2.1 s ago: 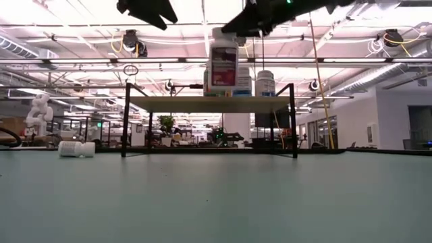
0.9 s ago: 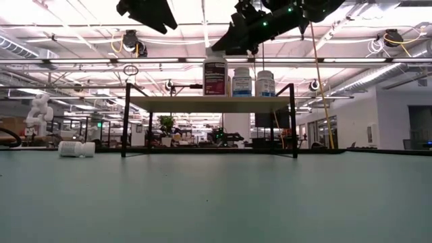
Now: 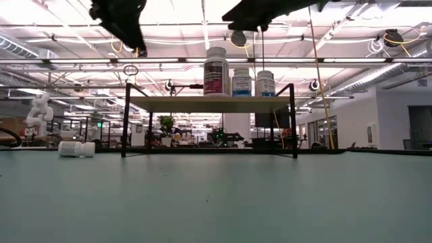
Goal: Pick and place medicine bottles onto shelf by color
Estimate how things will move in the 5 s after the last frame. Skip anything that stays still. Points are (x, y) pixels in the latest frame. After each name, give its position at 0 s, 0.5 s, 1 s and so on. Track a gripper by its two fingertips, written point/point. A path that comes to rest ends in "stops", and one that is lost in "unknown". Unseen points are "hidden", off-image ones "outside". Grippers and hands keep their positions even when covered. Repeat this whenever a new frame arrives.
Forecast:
small white bottle with red-black label: (77, 149) (77, 149) (77, 149) (78, 149) (83, 149) (94, 149) (102, 149) (103, 149) (103, 149) (106, 148) (121, 131)
robot's left gripper: (137, 48)/(146, 50) (93, 89)/(100, 95) (90, 114)/(100, 120) (67, 140)/(77, 149) (65, 154)/(76, 161) (73, 155)/(78, 159) (69, 151)/(74, 153) (98, 127)/(103, 127) (92, 145)/(100, 147) (92, 153)/(96, 155) (109, 143)/(109, 144)
robot's right gripper: (222, 19)/(228, 27) outside/(244, 12) outside outside outside outside outside outside/(249, 1) outside/(249, 1) outside (237, 16)/(240, 25)

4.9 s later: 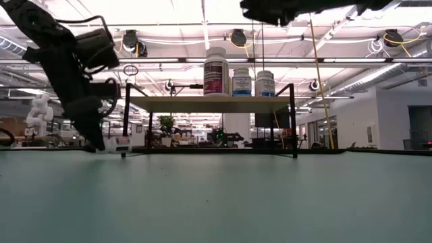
small white bottle with red-black label: (114, 145) (149, 77) (175, 28) (197, 12) (199, 8) (203, 9) (206, 9) (206, 11) (207, 14) hidden hidden
robot's left gripper: (102, 149)/(103, 150) (145, 90)/(141, 90) (169, 41)/(165, 41) (192, 31)/(188, 32) (194, 22)/(190, 21) (200, 20)/(196, 18) (202, 25)/(198, 23) (204, 18)/(200, 14) (203, 29)/(199, 21) outside outside
robot's right gripper: (241, 4)/(244, 15) (214, 27)/(213, 43) outside/(208, 13) outside/(209, 4) outside outside outside outside outside outside outside

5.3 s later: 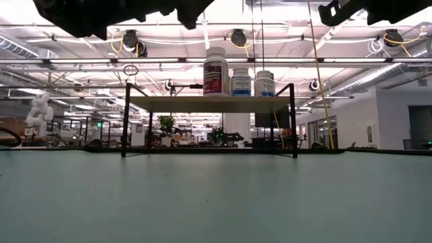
small white bottle with red-black label: hidden hidden hidden hidden hidden (163, 63) (173, 86) (171, 91) (169, 92) (167, 93) (165, 94)
robot's left gripper: outside outside outside (228, 32)/(227, 23) (172, 44)/(175, 38) (156, 65)/(160, 62) (165, 92)/(171, 89) (164, 93)/(171, 89) (166, 93)/(172, 88) (161, 82)/(168, 77) (165, 93)/(172, 91)
robot's right gripper: outside outside outside outside outside outside outside outside/(273, 3) outside/(274, 11) (280, 2)/(275, 16) (283, 6)/(277, 21)

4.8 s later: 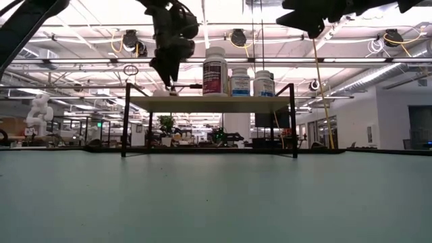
small white bottle with red-black label: (166, 94) (164, 95) (164, 89) (172, 78) (180, 66) (188, 55) (190, 54) (193, 53) (196, 52) (198, 53) (198, 42)
robot's left gripper: (167, 85)/(174, 81) (160, 101)/(165, 101) (161, 93)/(162, 94) (173, 60)/(172, 61) (185, 48)/(171, 55) (196, 57)/(181, 67) (203, 58)/(188, 69) (205, 60)/(189, 73) (200, 48)/(186, 61) (184, 14)/(184, 7) (195, 47)/(197, 33)
robot's right gripper: (282, 5)/(277, 19) (282, 5)/(277, 20) (281, 5)/(276, 18) outside/(268, 15) (234, 2)/(229, 37) (215, 35)/(213, 69) (199, 42)/(198, 78) (202, 50)/(200, 69) (203, 50)/(200, 68) (202, 65)/(202, 75) (200, 56)/(201, 59)

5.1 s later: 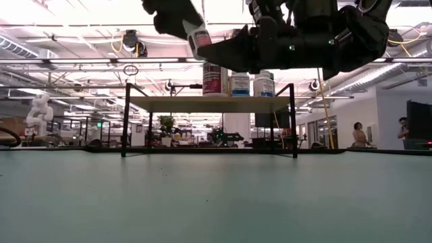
small white bottle with red-black label: (198, 40) (198, 40) (195, 41) (181, 41) (168, 41) (168, 57) (177, 84) (182, 89) stops
robot's left gripper: (199, 42)/(201, 27) (201, 37)/(202, 21) (200, 37)/(200, 29) (173, 63)/(174, 60) (161, 38)/(164, 34) (173, 51)/(178, 49) (180, 87)/(185, 86) (182, 87)/(189, 85) (171, 24)/(179, 18) outside (146, 31)/(146, 26)
robot's right gripper: (200, 53)/(201, 57) (200, 52)/(201, 56) (200, 55)/(201, 59) (209, 102)/(214, 104) (212, 110)/(217, 111) (213, 113)/(218, 114) (212, 111)/(217, 112) (213, 113)/(219, 114) (215, 87)/(219, 90) (257, 10)/(254, 24) (289, 15)/(289, 16)

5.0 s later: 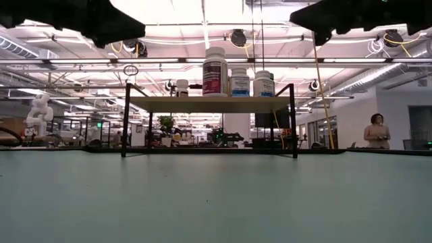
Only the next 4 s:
robot's left gripper: (146, 31)/(146, 26) (144, 29)/(143, 26) (142, 35)/(142, 35) (125, 21)/(125, 21) (112, 22)/(112, 22) (112, 29)/(112, 29) (109, 31)/(109, 31) (109, 38)/(109, 38) (113, 43)/(113, 43)
robot's right gripper: (289, 15)/(289, 16) (311, 10)/(311, 10) (316, 5)/(316, 5) (325, 6)/(325, 6) (326, 8)/(326, 8) (326, 17)/(326, 17) (329, 23)/(329, 23) (329, 28)/(329, 28) (329, 33)/(329, 33)

